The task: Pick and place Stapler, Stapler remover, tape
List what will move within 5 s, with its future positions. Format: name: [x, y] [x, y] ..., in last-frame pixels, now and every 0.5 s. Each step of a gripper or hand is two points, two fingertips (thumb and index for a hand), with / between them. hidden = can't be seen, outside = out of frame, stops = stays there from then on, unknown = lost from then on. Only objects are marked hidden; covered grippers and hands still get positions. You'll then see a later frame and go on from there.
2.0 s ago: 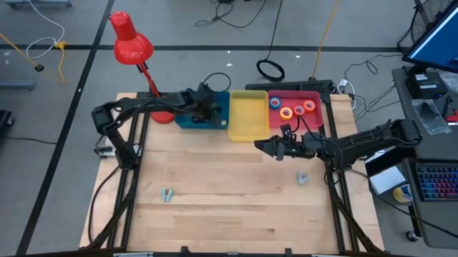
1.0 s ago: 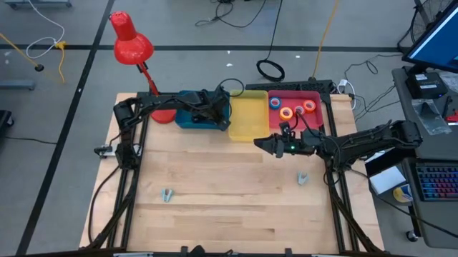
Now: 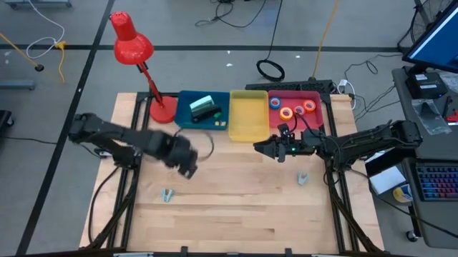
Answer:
robot's left gripper: [176, 158]/[186, 165] [165, 184]/[176, 188] [166, 189]/[177, 193] [169, 192]/[178, 196] [179, 192]/[181, 192] [226, 142]/[227, 143] [244, 100]/[245, 101] [249, 102]/[250, 103] [247, 102]/[250, 104] [246, 103]/[252, 107] [241, 110]/[246, 118]
robot's right gripper: [254, 147]/[253, 145] [254, 147]/[253, 145] [254, 147]/[253, 145] [254, 147]/[253, 145] [254, 147]/[253, 144] [254, 147]/[253, 144] [263, 142]/[261, 137] [272, 143]/[273, 137] [274, 142]/[275, 136] [274, 146]/[275, 138] [279, 166]/[279, 160]

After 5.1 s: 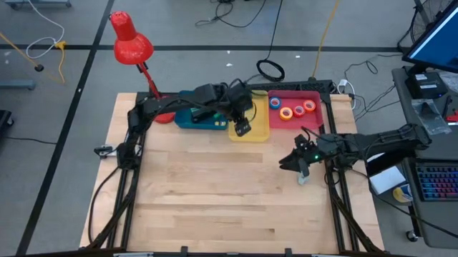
robot's left gripper: [242, 115]/[246, 123] [240, 135]/[243, 145] [215, 144]/[216, 153] [188, 146]/[189, 155] stops
robot's right gripper: [279, 167]/[279, 163] [282, 168]/[281, 163] [288, 167]/[288, 161] [296, 170]/[302, 166] [306, 168]/[315, 166] [306, 177]/[315, 177] [302, 179]/[310, 180] [296, 181]/[303, 182] [296, 182]/[303, 182] [297, 182]/[300, 182] [288, 175]/[289, 175]

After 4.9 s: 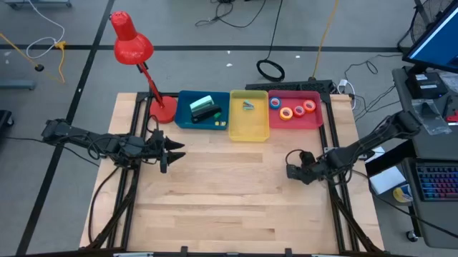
light blue staple remover: hidden [272, 152] [263, 124] [252, 114] [247, 118] [248, 124] stops
robot's left gripper: [185, 146]/[187, 154] [185, 146]/[187, 154] [185, 146]/[187, 154] [185, 146]/[187, 154] [185, 146]/[187, 154] [185, 146]/[187, 154] [185, 146]/[187, 154] [179, 144]/[179, 153] [178, 145]/[176, 156] [181, 153]/[179, 163] [181, 152]/[179, 163]
robot's right gripper: [293, 178]/[293, 178] [270, 159]/[270, 159] [264, 128]/[264, 128] [254, 116]/[254, 116] [251, 119]/[251, 119] [253, 123]/[254, 123] [252, 122]/[254, 120] [262, 116]/[263, 114] [282, 123]/[283, 121] [289, 131]/[290, 129] [288, 134]/[289, 133]

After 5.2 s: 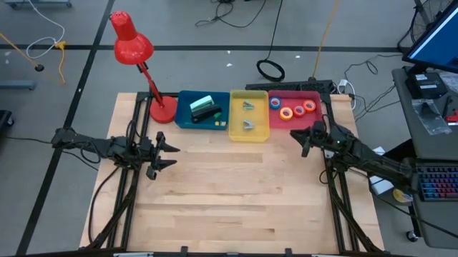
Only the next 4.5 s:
human hand: outside outside outside outside outside outside outside outside [451, 239]/[436, 231] [444, 224]/[422, 222]

